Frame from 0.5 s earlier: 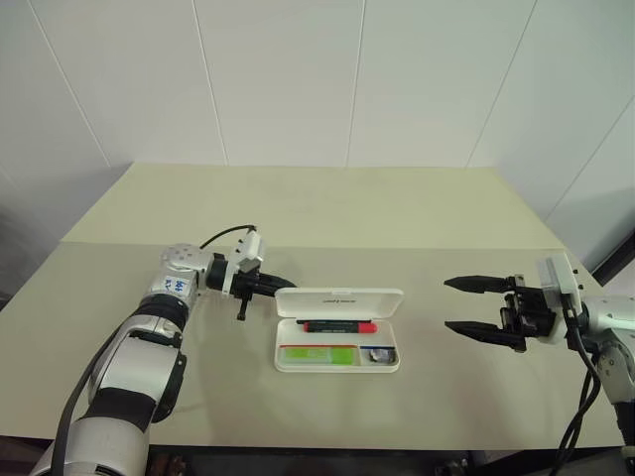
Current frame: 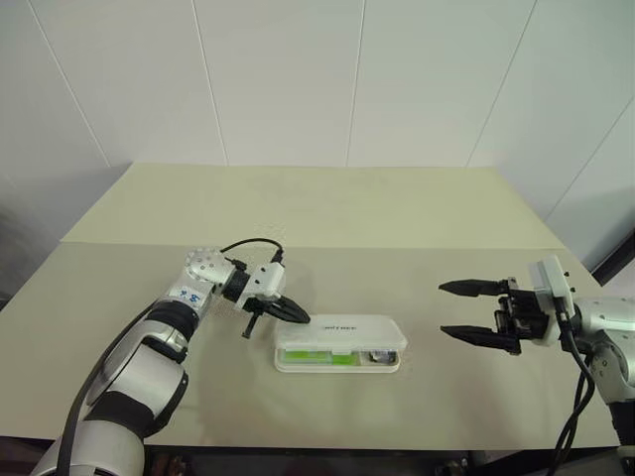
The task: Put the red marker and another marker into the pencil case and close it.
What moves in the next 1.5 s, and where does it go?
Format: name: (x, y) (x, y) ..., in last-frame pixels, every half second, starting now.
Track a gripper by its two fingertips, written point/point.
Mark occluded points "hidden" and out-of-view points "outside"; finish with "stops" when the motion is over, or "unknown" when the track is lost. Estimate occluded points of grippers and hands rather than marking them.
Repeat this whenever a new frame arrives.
left gripper: (310, 318)/(309, 322) (316, 335)/(314, 338) (316, 322)/(314, 326) (286, 288)/(286, 294)

